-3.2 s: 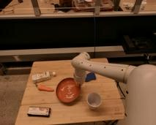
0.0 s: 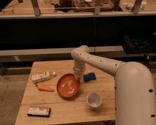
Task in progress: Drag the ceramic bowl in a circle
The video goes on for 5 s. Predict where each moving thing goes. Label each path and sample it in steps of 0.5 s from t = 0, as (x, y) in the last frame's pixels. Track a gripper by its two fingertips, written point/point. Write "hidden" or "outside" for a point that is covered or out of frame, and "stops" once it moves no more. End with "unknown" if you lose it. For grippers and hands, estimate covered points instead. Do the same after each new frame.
orange ceramic bowl: (68, 86) (68, 85) (63, 76) (70, 76) (74, 77) (69, 80) (61, 80) (63, 77) (71, 78) (71, 83) (64, 85)
orange carrot: (45, 88) (45, 88) (45, 88) (45, 88) (45, 88) (44, 88) (44, 87) (45, 85) stops
robot's right gripper: (78, 80)/(77, 80) (77, 79)/(76, 80) (73, 75)/(71, 75) (79, 74)/(77, 74) (84, 75)/(82, 75) (78, 83)/(76, 83) (68, 80)/(66, 80) (71, 75)/(69, 76) (84, 75)/(82, 75) (84, 83)/(82, 83) (73, 85)/(71, 85)

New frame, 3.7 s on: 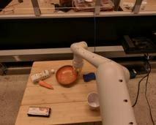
orange ceramic bowl: (67, 75) (73, 80) (68, 86) (63, 83) (65, 84) (69, 86) (74, 88) (69, 85) (64, 79) (71, 77) (74, 84)
robot's right gripper: (77, 74)/(75, 74) (85, 77)/(84, 77) (80, 85)/(78, 85) (72, 82)/(70, 82) (77, 76)/(75, 76) (85, 79)/(83, 79) (85, 88)/(83, 88) (75, 87)/(73, 87) (73, 77)/(71, 78) (81, 76)/(79, 76) (86, 84)/(84, 84)

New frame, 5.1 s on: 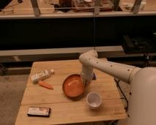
orange ceramic bowl: (74, 86) (65, 89) (69, 86) (72, 83) (76, 80) (68, 83) (61, 86) (68, 79) (70, 82) (68, 90) (62, 89)
robot's right gripper: (86, 86)/(84, 86) (76, 88)/(74, 88) (74, 81)/(72, 81) (82, 76)/(81, 75) (87, 80)/(85, 79) (80, 85)/(78, 85) (72, 83)/(70, 83) (77, 76)/(76, 76) (82, 79)/(80, 79) (79, 90)/(77, 90) (73, 86)/(71, 87)

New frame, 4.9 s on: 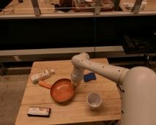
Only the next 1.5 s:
orange ceramic bowl: (63, 90) (62, 83) (70, 79) (74, 85)
robot's right gripper: (74, 88)/(72, 88) (72, 81)/(71, 81) (81, 78)/(79, 78) (87, 84)/(85, 84)

